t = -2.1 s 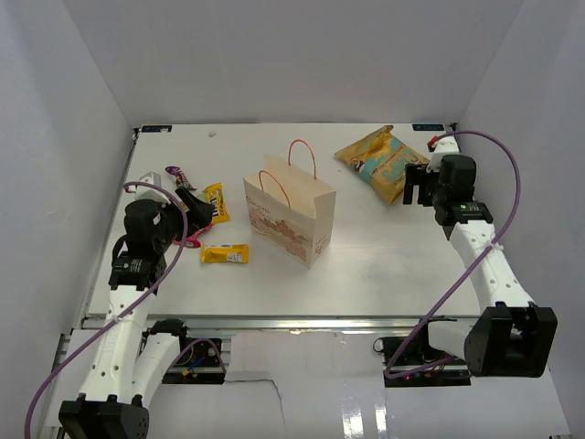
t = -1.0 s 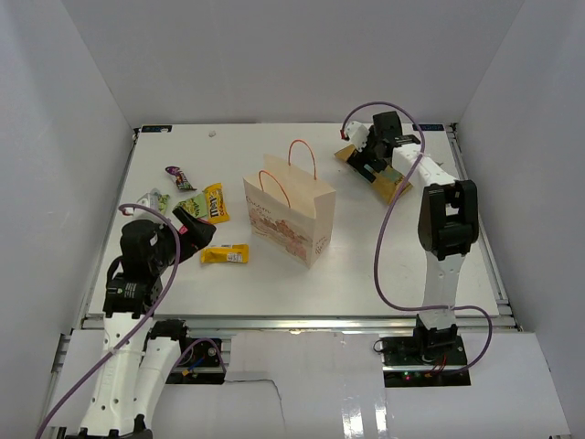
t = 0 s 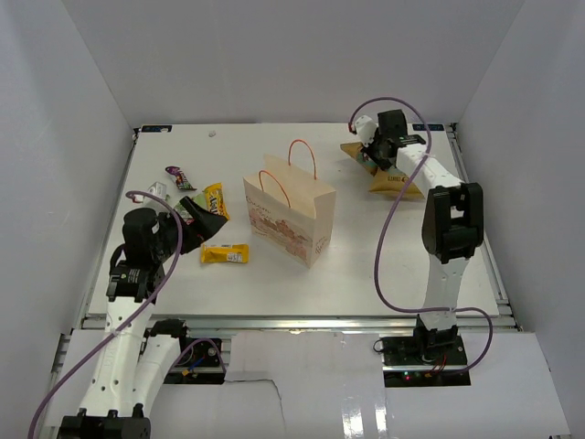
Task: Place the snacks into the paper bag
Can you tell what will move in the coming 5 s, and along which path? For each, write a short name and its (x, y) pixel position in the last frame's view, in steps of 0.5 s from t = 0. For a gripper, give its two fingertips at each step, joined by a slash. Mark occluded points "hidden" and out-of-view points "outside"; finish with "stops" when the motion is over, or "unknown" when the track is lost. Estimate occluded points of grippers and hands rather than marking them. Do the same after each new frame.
brown and teal chip bag: (388, 168) (398, 182) (388, 118) (314, 91) (285, 121) (279, 144) (295, 185) (291, 197) stops
yellow snack bar: (225, 254) (225, 254) (225, 254) (225, 254) (225, 254) (225, 254) (225, 254) (225, 254) (225, 254) (223, 251) (210, 211)
robot's left gripper: (205, 231)/(225, 218) (219, 214)/(235, 204) (219, 218)/(234, 209) (219, 219)/(234, 210) (219, 221)/(234, 212) (219, 221)/(234, 212) (220, 221)/(235, 210) (214, 219)/(231, 206) (210, 263)/(221, 238) (214, 256)/(217, 248) (192, 202)/(194, 197)
robot's right gripper: (381, 162)/(382, 162) (400, 170)/(400, 170) (400, 101)/(400, 101) (330, 79)/(330, 78) (296, 107)/(296, 107) (290, 130)/(290, 128) (291, 131)/(291, 126) (298, 127)/(303, 108) (362, 202)/(378, 184) (369, 215)/(384, 198) (370, 215)/(386, 197)

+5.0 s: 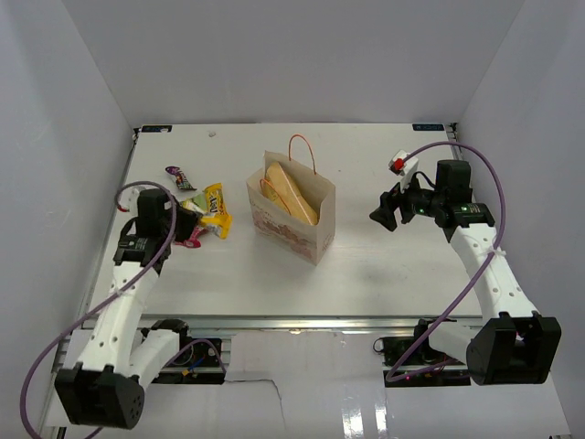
yellow snack bar: (208, 219) (226, 119) (305, 152) (307, 175) (313, 171) (314, 179) (315, 183) (314, 184) (314, 184) (314, 179) (313, 157)
robot's left gripper: (197, 218)/(199, 214) (217, 113)/(221, 111) (300, 140)/(305, 141) (302, 165)/(306, 167) (312, 161)/(316, 164) (301, 158)/(327, 173) (248, 146)/(278, 151) (207, 226)/(229, 213) (213, 237)/(233, 221) stops
robot's right gripper: (370, 215)/(386, 197) (370, 215)/(386, 198) (375, 212)/(392, 195) (375, 212)/(392, 195) (375, 212)/(392, 195) (375, 212)/(392, 195) (371, 213)/(386, 194) (343, 164)/(350, 148) (326, 169)/(331, 157) (328, 163)/(328, 163) (328, 140)/(328, 140)

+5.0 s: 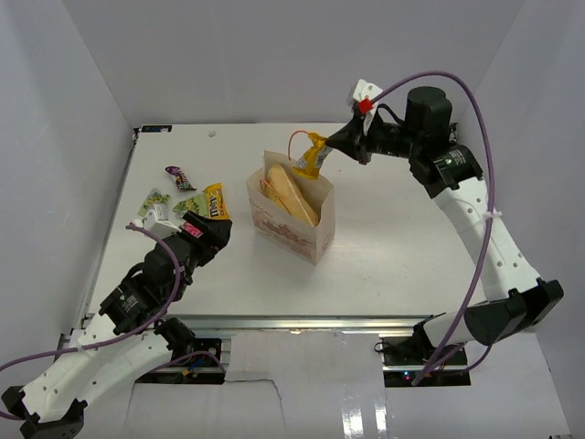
brown and teal chip bag: (291, 197) (295, 195) (293, 196) (301, 193) stops
yellow snack bar: (313, 155) (313, 183) (314, 205) hidden hidden hidden hidden hidden hidden hidden hidden
red snack packet: (192, 232) (192, 232) (192, 232) hidden (192, 232) (191, 232) (190, 231) (193, 216) (217, 162) (287, 131) (304, 152)
robot's left gripper: (210, 236)/(229, 220) (209, 237)/(229, 221) (213, 238)/(233, 221) (215, 247)/(235, 225) (188, 250)/(199, 225) (183, 233)/(205, 219) (184, 235)/(202, 233) (191, 229)/(194, 229) (218, 166)/(220, 165) (288, 136)/(289, 135) (306, 158)/(307, 155)
robot's right gripper: (325, 141)/(325, 141) (318, 170)/(318, 170) (315, 183)/(316, 182) (307, 185)/(316, 161) (351, 171)/(367, 153) (368, 189)/(384, 175) stops

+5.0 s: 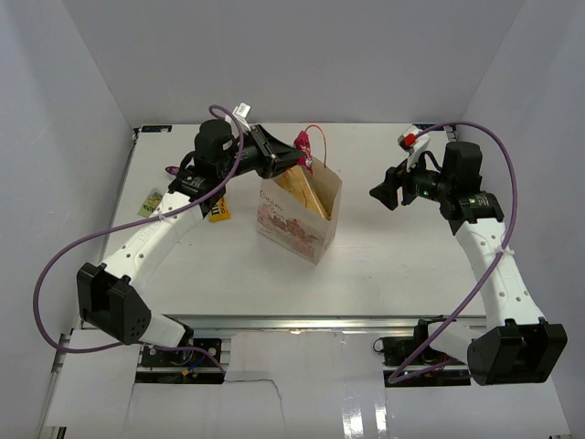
red snack packet: (303, 152) (311, 163) (313, 175) (317, 191) (324, 185) (324, 185) (324, 185) (324, 185) (324, 185) (324, 185) hidden
yellow M&M's packet: (218, 201) (218, 201) (218, 201) (218, 201) (218, 201) (218, 201) (218, 201) (218, 200) (220, 195) (230, 202) (236, 208)
robot's left gripper: (305, 157)/(306, 154) (313, 169)/(315, 167) (314, 179)/(315, 177) (313, 186)/(324, 169) (301, 147)/(312, 133) (206, 198)/(229, 186) (203, 218)/(222, 210) (212, 210)/(219, 208) (219, 212)/(221, 211) (228, 218)/(230, 218) (232, 222)/(234, 223)
robot's right gripper: (370, 191)/(385, 178) (371, 191)/(386, 177) (371, 191)/(386, 177) (371, 190)/(386, 177) (368, 192)/(381, 176) (323, 183)/(330, 157) (291, 166)/(303, 142) (308, 160)/(323, 137) (300, 180)/(306, 156) (258, 200)/(267, 175) (224, 199)/(240, 186)

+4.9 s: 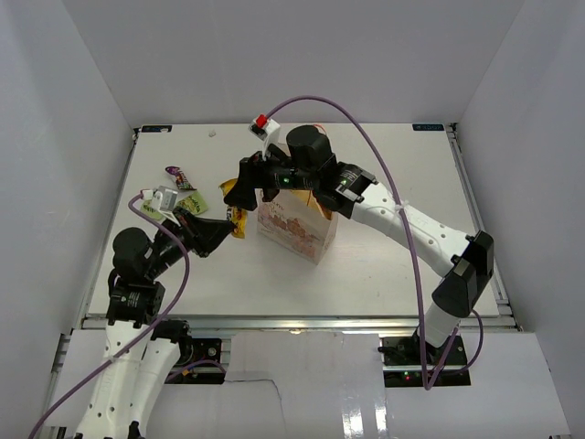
yellow M&M's packet: (235, 209) (240, 208) (296, 111) (298, 155) (287, 169) (275, 183) (278, 181) (280, 179) (280, 179) (280, 179) hidden
green snack packet: (191, 204) (191, 204) (191, 204) (191, 204) (191, 204) (191, 204) (191, 204) (191, 204) (201, 200) (217, 205) (227, 216)
robot's left gripper: (232, 222)/(234, 223) (220, 217)/(234, 221) (211, 218)/(228, 220) (209, 223)/(226, 223) (207, 224)/(225, 221) (203, 223)/(224, 212) (186, 209)/(207, 195) (178, 216)/(193, 206) (188, 215)/(193, 212) (219, 209)/(224, 210) (226, 217)/(229, 219)
robot's right gripper: (224, 199)/(241, 185) (228, 191)/(229, 191) (292, 89)/(292, 89) (290, 138)/(290, 138) (274, 169)/(276, 168) (268, 180)/(281, 159) (318, 143)/(331, 113) (355, 154)/(370, 130) (357, 153)/(369, 124) (286, 189)/(284, 154) (231, 211)/(240, 196)

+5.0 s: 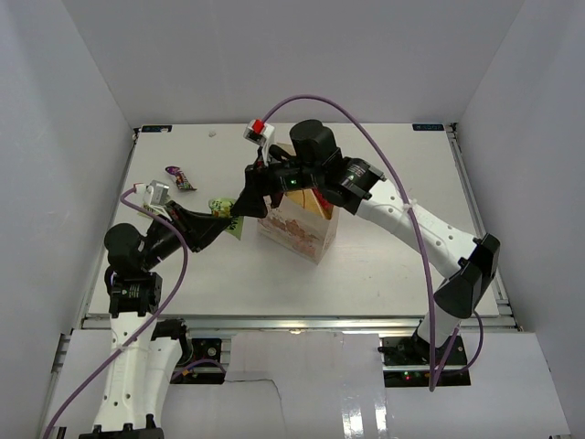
red snack packet: (324, 184) (324, 184) (324, 184) (323, 184) (319, 190) (321, 196) stops
green snack packet: (227, 217) (231, 214) (263, 149) (304, 154) (279, 187) (279, 191) (283, 193) stops
purple M&M's packet: (180, 178) (180, 178) (180, 178) (180, 178) (180, 178) (180, 178) (180, 178) (180, 178) (180, 178) (206, 174) (220, 199)
robot's left gripper: (226, 217)/(229, 219) (224, 215)/(231, 219) (197, 200)/(218, 207) (192, 208)/(214, 209) (189, 212)/(213, 211) (190, 211)/(212, 201) (187, 199)/(205, 181) (173, 188)/(192, 173) (183, 189)/(187, 186) (208, 186)/(212, 185) (227, 210)/(229, 212)
robot's right gripper: (231, 211)/(240, 196) (231, 211)/(231, 210) (274, 135)/(274, 135) (309, 149)/(309, 149) (283, 184)/(283, 184) (276, 204)/(280, 197) (304, 159)/(316, 133) (354, 162)/(369, 141) (359, 161)/(374, 141) (329, 161)/(337, 136) (247, 186)/(251, 169)

